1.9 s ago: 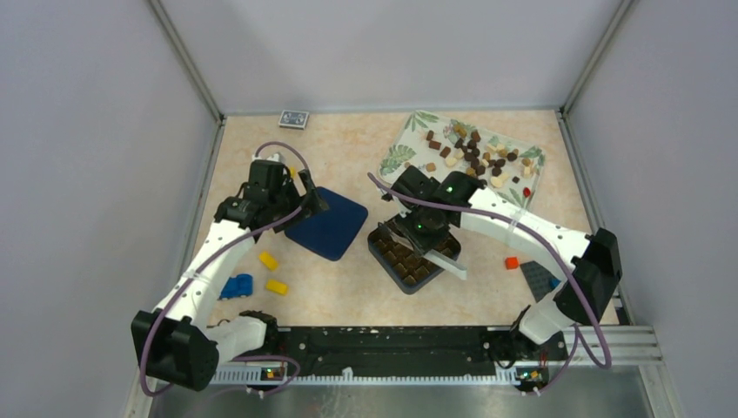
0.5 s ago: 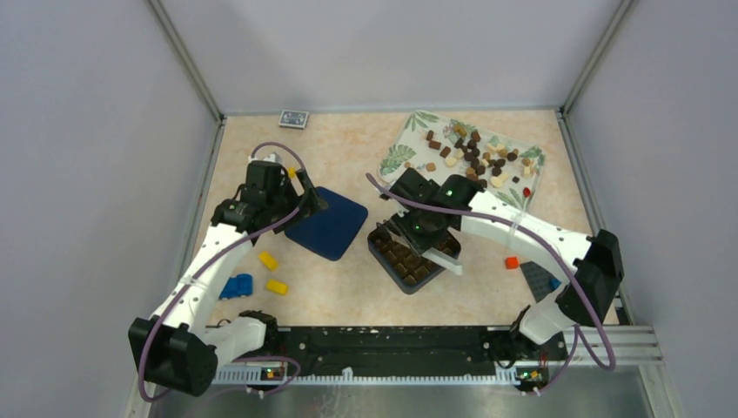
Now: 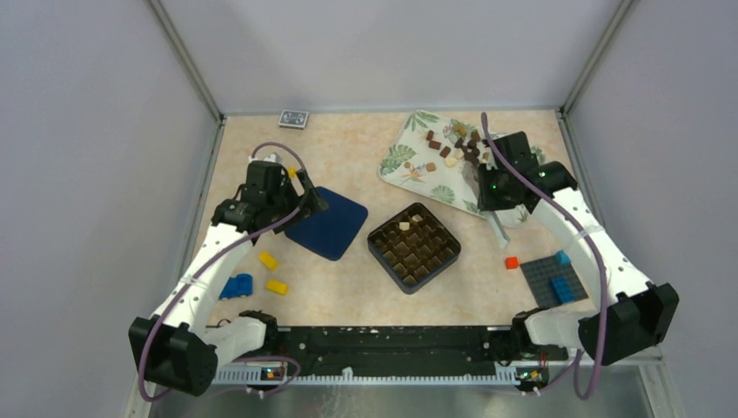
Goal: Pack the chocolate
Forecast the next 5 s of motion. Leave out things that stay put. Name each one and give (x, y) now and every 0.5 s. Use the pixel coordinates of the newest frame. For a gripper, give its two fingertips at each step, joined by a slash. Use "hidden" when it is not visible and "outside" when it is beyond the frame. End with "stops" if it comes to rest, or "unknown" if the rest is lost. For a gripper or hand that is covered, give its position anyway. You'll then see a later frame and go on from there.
white-handled tongs: (489, 208) (494, 201) (496, 198) (497, 197) (498, 196) (477, 217) (463, 248) (462, 281) (460, 288) (459, 287) (460, 269)
small brown chocolate: hidden hidden hidden hidden hidden hidden (426, 219) (416, 258) (411, 269) (411, 272) (411, 278)
robot's right gripper: (481, 205)/(488, 204) (487, 210)/(501, 210) (489, 212)/(503, 212) (487, 207)/(498, 207) (490, 205)/(500, 205) (475, 213)/(486, 212) (447, 258)/(455, 253) (457, 282)/(465, 277) (455, 289)/(462, 283) (452, 290)/(462, 283) (456, 269)/(459, 267)

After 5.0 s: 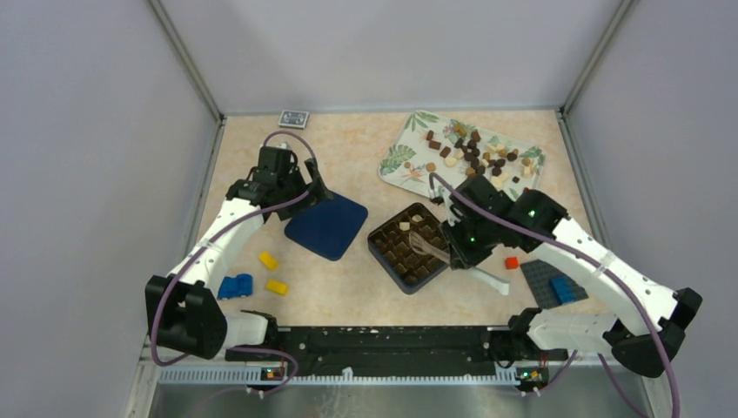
white-handled tongs: (459, 264) (484, 200) (483, 187) (481, 183) (481, 185) (484, 202) (487, 242) (488, 259) (488, 260) (486, 256) (469, 215)
round brown chocolate: hidden (470, 179) (470, 179) hidden hidden (464, 182) (457, 218) (456, 239) (454, 242) stops
robot's right gripper: (455, 263)/(458, 260) (479, 203)/(484, 203) (480, 191)/(490, 191) (478, 195)/(490, 195) (479, 196)/(487, 196) (484, 200)/(492, 199) (480, 247)/(487, 245) (481, 263)/(488, 260) (482, 261)/(490, 259) (479, 259)/(489, 256) (467, 214)/(473, 212)

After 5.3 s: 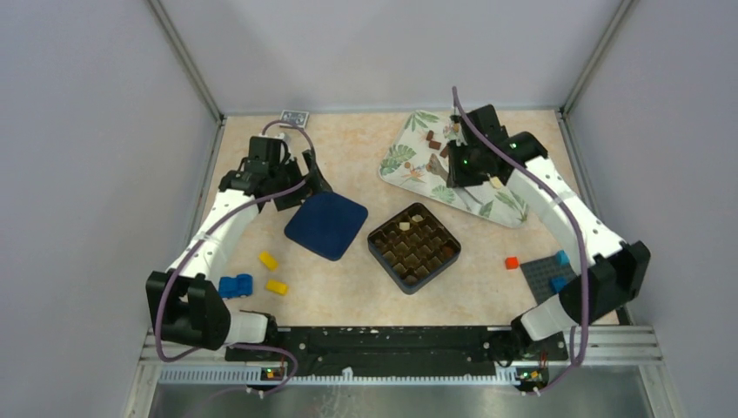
white-handled tongs: (457, 187) (450, 149) (443, 137) (439, 137) (442, 144) (462, 186) (478, 245) (477, 258) (473, 251) (469, 217) (463, 186)
rectangular brown chocolate: (430, 135) (430, 135) (430, 135) hidden hidden (431, 163) (446, 231) (447, 248) stops
robot's left gripper: (302, 201)/(330, 189) (304, 203)/(331, 191) (303, 209)/(330, 197) (300, 210)/(328, 198) (294, 213)/(323, 201) (300, 216)/(328, 205) stops
robot's right gripper: (451, 183)/(457, 183) (442, 147)/(451, 146) (432, 137)/(444, 136) (434, 145)/(441, 144) (432, 148)/(436, 147) (457, 192)/(462, 191) (473, 250)/(478, 249) (470, 258)/(475, 256) (464, 259)/(472, 256) (464, 238)/(466, 238) (457, 177)/(461, 176)

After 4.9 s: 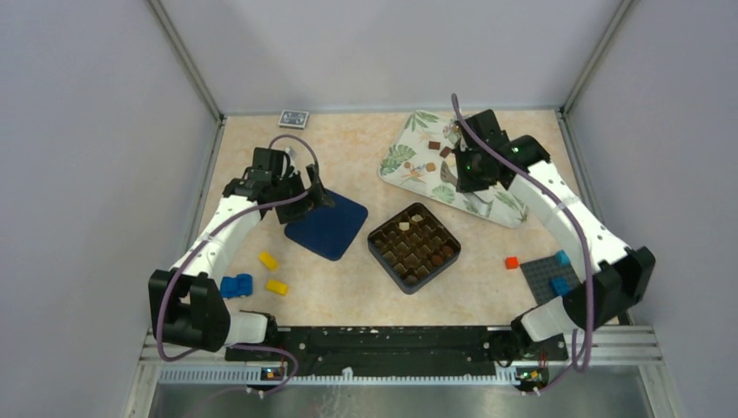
white-handled tongs: (466, 189) (453, 172) (444, 171) (443, 175) (443, 176) (448, 190) (458, 235) (464, 259) (462, 265) (460, 265) (455, 219)
round caramel chocolate: (430, 166) (430, 166) (430, 166) hidden hidden (417, 174) (417, 223) (424, 254) (424, 264) (422, 271) (422, 271)
robot's right gripper: (462, 187)/(465, 187) (446, 171)/(454, 170) (442, 174)/(453, 170) (440, 179)/(450, 175) (440, 181)/(448, 177) (445, 178)/(453, 175) (454, 243)/(461, 239) (458, 262)/(465, 257) (456, 265)/(464, 260) (453, 265)/(462, 259) (453, 223)/(455, 221)

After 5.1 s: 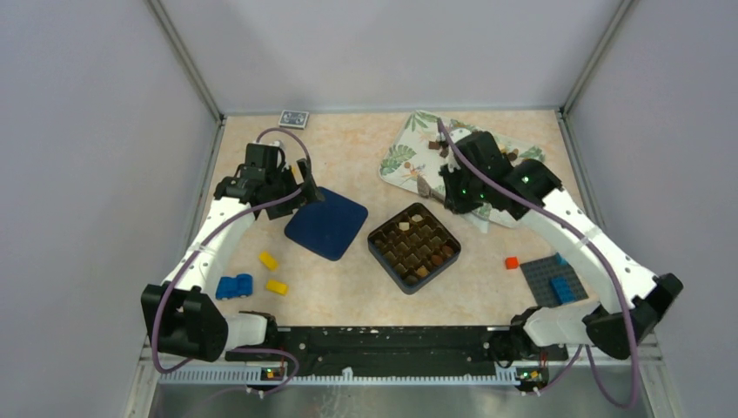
white-handled tongs: (453, 207) (433, 175) (420, 173) (416, 177) (416, 179) (420, 179) (428, 181) (445, 212) (444, 246) (439, 243) (437, 239)
square caramel chocolate: (407, 165) (407, 165) hidden hidden hidden hidden hidden (417, 191) (412, 233) (407, 233) (404, 236)
robot's right gripper: (450, 202)/(452, 201) (429, 173)/(435, 171) (416, 174)/(425, 171) (411, 178)/(419, 174) (412, 180)/(419, 175) (414, 179)/(420, 175) (422, 176)/(429, 173) (442, 211)/(449, 207) (437, 246)/(444, 242) (432, 245)/(438, 240) (430, 244)/(437, 238)

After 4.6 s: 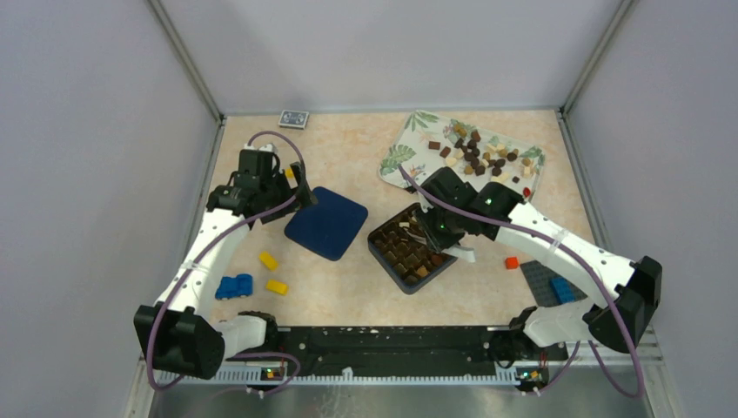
white-handled tongs: (438, 242) (438, 234) (442, 216) (490, 183) (488, 184) (485, 182) (486, 181) (476, 196) (451, 237) stops
dark brown chocolate: (480, 170) (480, 170) hidden hidden hidden hidden hidden hidden (418, 216) (419, 225) (420, 227)
robot's right gripper: (431, 244)/(437, 239) (430, 244)/(437, 239) (438, 214)/(442, 211) (489, 189)/(496, 189) (485, 188)/(496, 188) (482, 185)/(493, 186) (480, 183)/(488, 183) (485, 181)/(494, 181) (444, 235)/(452, 231) (444, 246)/(451, 241) (439, 244)/(448, 238)

